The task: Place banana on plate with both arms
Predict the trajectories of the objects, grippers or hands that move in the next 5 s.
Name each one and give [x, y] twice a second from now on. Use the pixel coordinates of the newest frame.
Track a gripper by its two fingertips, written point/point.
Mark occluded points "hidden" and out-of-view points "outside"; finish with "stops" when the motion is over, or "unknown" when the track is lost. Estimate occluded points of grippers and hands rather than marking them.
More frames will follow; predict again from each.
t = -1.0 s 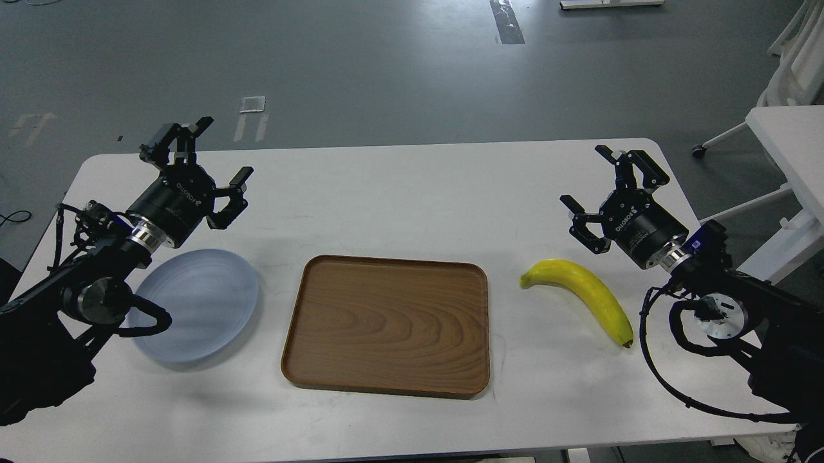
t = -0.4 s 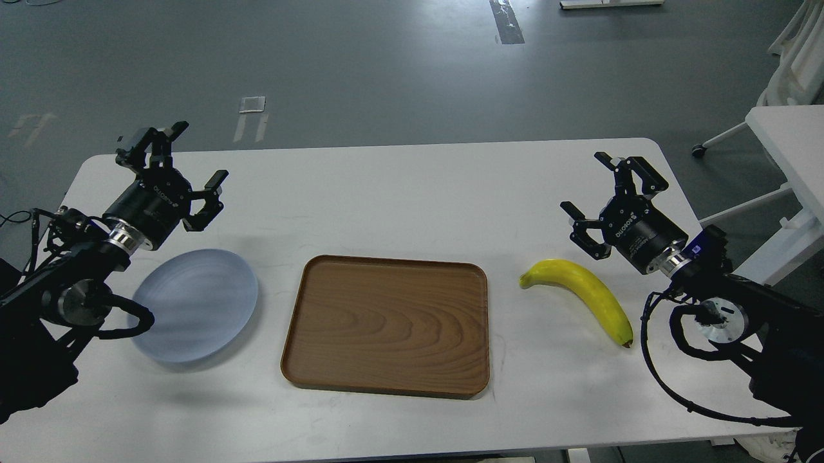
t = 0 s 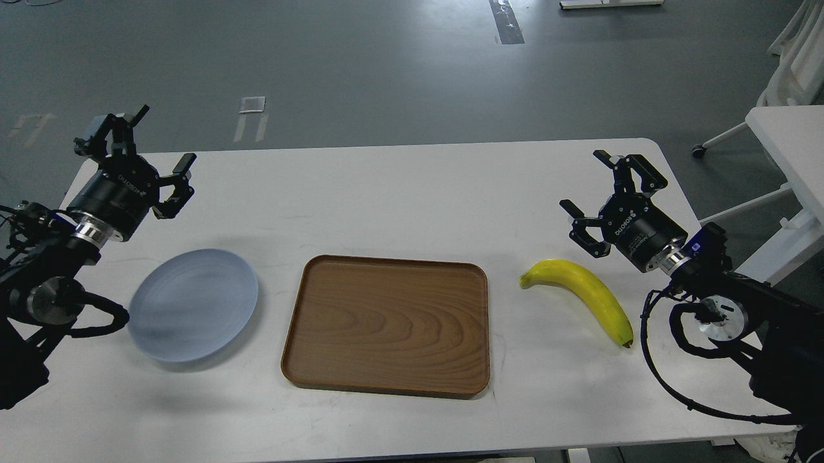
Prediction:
light blue plate: [194, 306] [194, 306] [194, 306] [194, 306] [194, 306] [265, 301] [341, 295] [399, 297] [391, 315] stops
robot's left gripper: [137, 103]/[184, 147] [199, 166]/[176, 185] [156, 287]/[114, 282] [151, 304]/[120, 305] [138, 303]/[138, 303] [151, 266]/[151, 266] [283, 228]/[283, 228] [364, 255]/[364, 255] [356, 274]/[354, 274] [376, 256]/[341, 245] [238, 45]/[257, 102]

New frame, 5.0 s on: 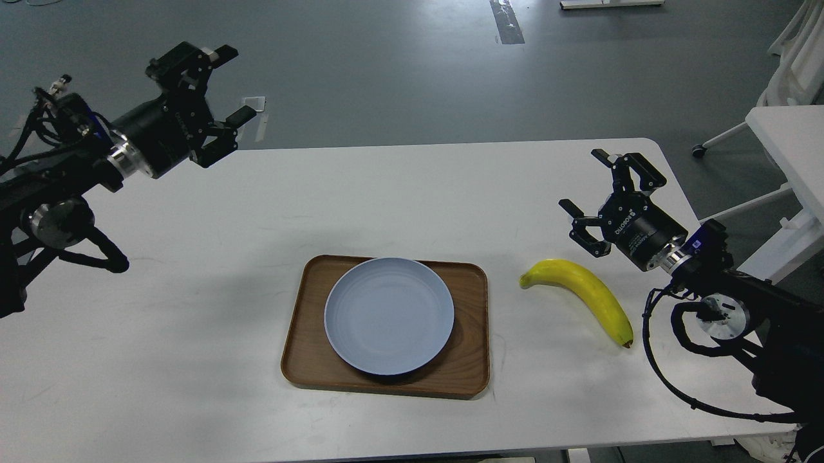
yellow banana: [586, 293] [586, 293] [586, 293] [586, 293] [586, 293] [586, 293] [577, 250] [462, 257] [413, 295] [414, 291] [403, 300]
robot's left gripper: [233, 45]/[253, 102] [133, 110]/[177, 157] [140, 122]/[182, 168] [138, 119]/[180, 165] [135, 117]/[178, 164] [133, 116]/[176, 162] [128, 114]/[171, 160] [121, 104]/[165, 152] [120, 104]/[165, 152] [114, 104]/[159, 152] [108, 101]/[154, 149]
robot's right gripper: [596, 153]/[565, 199] [595, 150]/[568, 200] [545, 187]/[576, 204] [595, 282]/[632, 258] [581, 294]/[613, 266] [572, 297]/[582, 289] [579, 256]/[585, 252] [459, 257]/[466, 254] [411, 295]/[420, 291] [407, 292]/[430, 283] [391, 276]/[431, 265]

